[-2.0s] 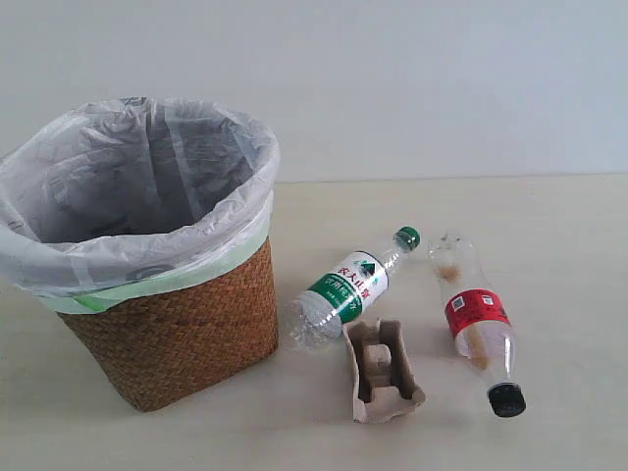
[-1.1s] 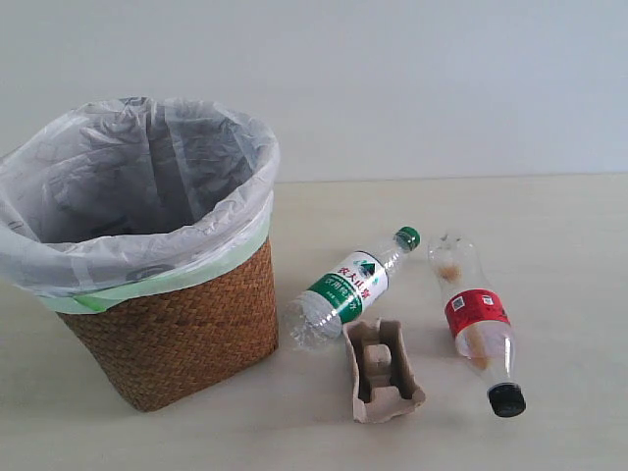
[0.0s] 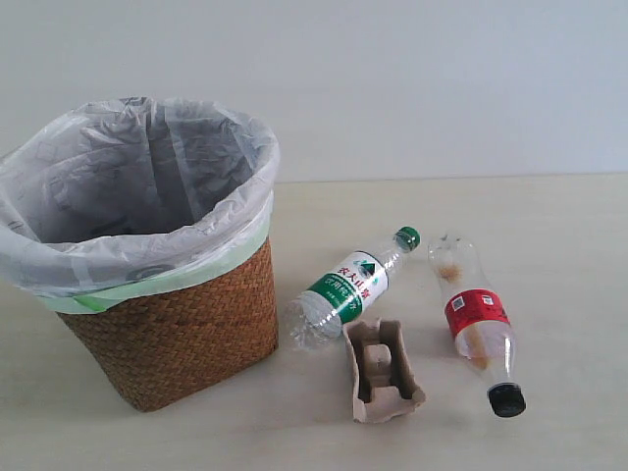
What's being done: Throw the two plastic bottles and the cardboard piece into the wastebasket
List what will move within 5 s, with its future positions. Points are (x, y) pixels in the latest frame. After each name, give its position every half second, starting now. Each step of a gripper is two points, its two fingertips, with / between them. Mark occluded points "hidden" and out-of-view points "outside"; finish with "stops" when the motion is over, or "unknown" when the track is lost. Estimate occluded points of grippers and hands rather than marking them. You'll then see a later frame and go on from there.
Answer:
clear bottle with red label and black cap: (477, 319) (477, 319) (477, 319) (477, 319) (477, 319) (477, 319) (477, 319) (477, 319) (477, 319) (493, 269) (510, 219)
robot's right gripper: outside outside outside outside outside (553, 98)/(556, 99) (467, 193)/(548, 192) (442, 258)/(511, 256) (436, 299)/(501, 297) (448, 335)/(494, 333) (457, 256)/(508, 255)

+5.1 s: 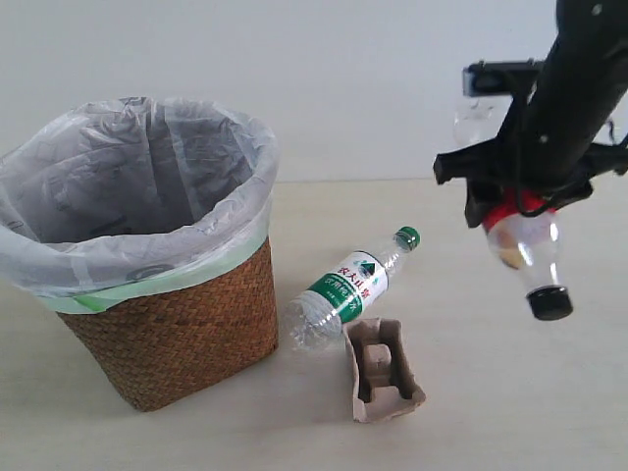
clear bottle with red label and black cap: (513, 209) hidden hidden (193, 54) (97, 210) (157, 208) (174, 208) (171, 208) stops
brown molded cardboard piece: (382, 371) (382, 371) (382, 371) (382, 371) (382, 371) (382, 371) (382, 371) (382, 371) (382, 371) (382, 371) (418, 338)
robot's right gripper: (472, 223)/(526, 221) outside outside outside outside (440, 77)/(514, 65) (408, 283)/(476, 280) (341, 313)/(407, 309) (342, 357)/(402, 349) (344, 373)/(398, 366) (381, 365)/(419, 356)

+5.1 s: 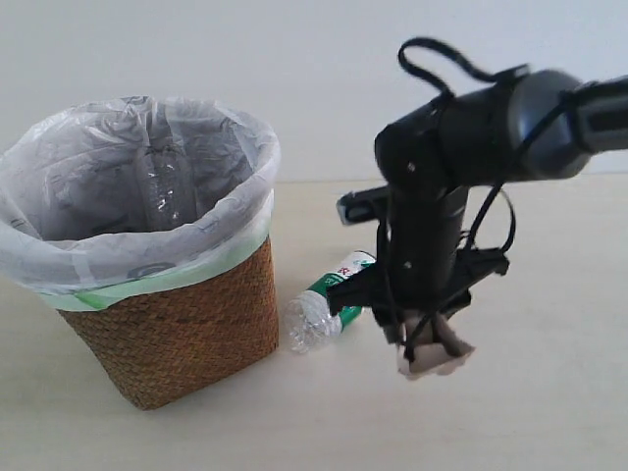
clear bottle with green label and green cap: (350, 289) (350, 289) (350, 289) (350, 289) (350, 289) (350, 289) (349, 289) (353, 297) (372, 271) (422, 267) (568, 257)
brown molded cardboard piece: (425, 332) (592, 220) (353, 96) hidden hidden hidden hidden hidden hidden hidden hidden
robot's right gripper: (393, 335)/(432, 325) (621, 211)/outside outside outside (380, 21)/(465, 11) (342, 225)/(408, 225) (321, 266)/(383, 272) (328, 307)/(383, 310) (358, 314)/(405, 310) (382, 278)/(433, 273) (525, 294)/(587, 292)

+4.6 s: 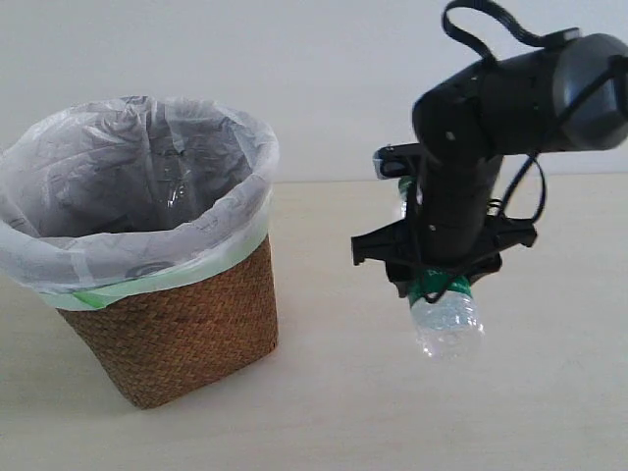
clear bottle with green label and green cap: (436, 271) (601, 253) (488, 184) (271, 223) (83, 257) stops
robot's right gripper: (402, 288)/(455, 282) (569, 274)/outside (458, 205)/(511, 214) outside/(343, 14) (475, 61)/(477, 61) (469, 167)/(471, 167) (535, 214)/(537, 214) (537, 213)/(539, 213) outside outside outside

